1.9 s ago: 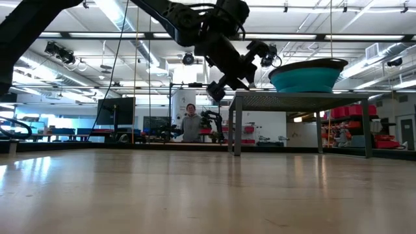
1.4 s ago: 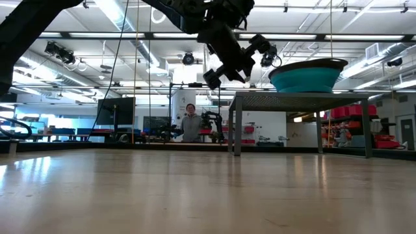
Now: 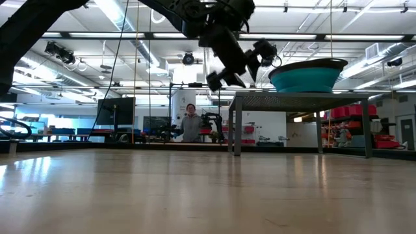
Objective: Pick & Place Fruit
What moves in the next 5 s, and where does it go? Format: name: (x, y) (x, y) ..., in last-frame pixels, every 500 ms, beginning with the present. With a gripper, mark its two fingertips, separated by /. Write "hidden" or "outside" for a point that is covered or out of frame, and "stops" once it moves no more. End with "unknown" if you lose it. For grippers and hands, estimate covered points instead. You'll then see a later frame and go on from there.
robot's left gripper: (245, 87)/(254, 82) (217, 62)/(226, 61) (203, 64)/(207, 62) (171, 42)/(171, 41) (172, 45)/(172, 44) (177, 79)/(177, 79) (175, 91)/(175, 91) (173, 91)/(173, 91) (173, 93)/(173, 93) stops
robot's right gripper: outside outside (261, 2)/(272, 9) (240, 35)/(255, 41) (238, 51)/(253, 58) (233, 54)/(248, 61) (226, 58)/(244, 62) (249, 71)/(268, 72) (252, 82)/(272, 82) (254, 82)/(268, 82) (256, 92)/(270, 92)

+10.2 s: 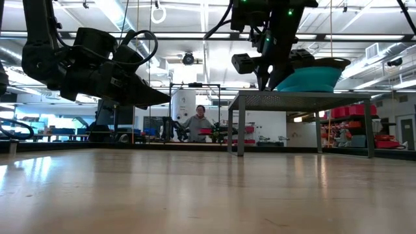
robot's left gripper: (171, 101)/(170, 100) (171, 101)/(171, 100) (170, 102)/(170, 101) (171, 101)/(170, 101) (170, 101)/(170, 101) (170, 101)/(170, 101) (170, 102)/(170, 101) (170, 102)/(170, 101) (170, 102)/(170, 102) (170, 103)/(170, 103) (168, 70)/(167, 70)
robot's right gripper: (260, 90)/(268, 89) (259, 89)/(267, 88) (255, 87)/(268, 85) (228, 72)/(241, 75) (235, 84)/(248, 87) (238, 88)/(250, 90) (238, 88)/(250, 89) (234, 84)/(245, 86) (221, 48)/(231, 54) (229, 30)/(236, 35) (244, 23)/(247, 31)

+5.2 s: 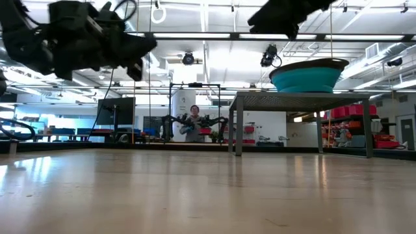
robot's left gripper: (160, 46)/(159, 45) (138, 44)/(137, 44) (137, 43)/(137, 42) (135, 47)/(135, 47) (123, 48)/(123, 48) (110, 49)/(110, 49) (110, 51)/(110, 51) (106, 50)/(106, 49) (109, 52)/(109, 52) stops
robot's right gripper: (248, 23)/(250, 31) (276, 38)/(275, 43) (298, 53)/(296, 57) (303, 62)/(301, 65) (306, 61)/(305, 61) (313, 62)/(313, 62) (317, 71)/(317, 71) stops

